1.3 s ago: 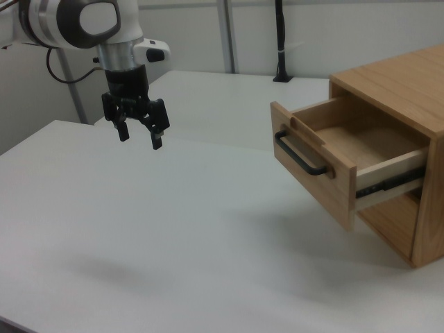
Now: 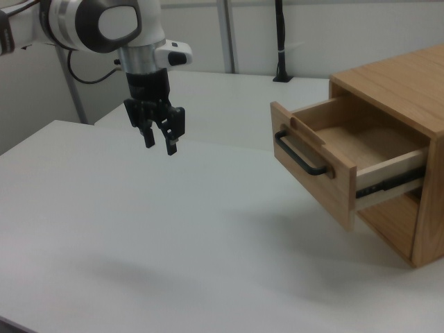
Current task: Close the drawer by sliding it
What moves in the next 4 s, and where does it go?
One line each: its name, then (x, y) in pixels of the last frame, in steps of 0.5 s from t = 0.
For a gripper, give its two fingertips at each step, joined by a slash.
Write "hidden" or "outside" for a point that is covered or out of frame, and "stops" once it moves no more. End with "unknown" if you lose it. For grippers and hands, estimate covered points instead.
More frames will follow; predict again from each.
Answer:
wooden drawer with black handle: (348, 154) (348, 154) (359, 151) (372, 147) (386, 143) (393, 140) (398, 138) (402, 136) (402, 136)
gripper: (174, 153)/(153, 147) (179, 164)/(179, 164) (245, 175)/(245, 175) (290, 167)/(290, 167) (321, 153)/(320, 153) (349, 140)/(349, 140) (359, 134)/(359, 134) (334, 147)/(333, 146) (240, 150)/(228, 145)

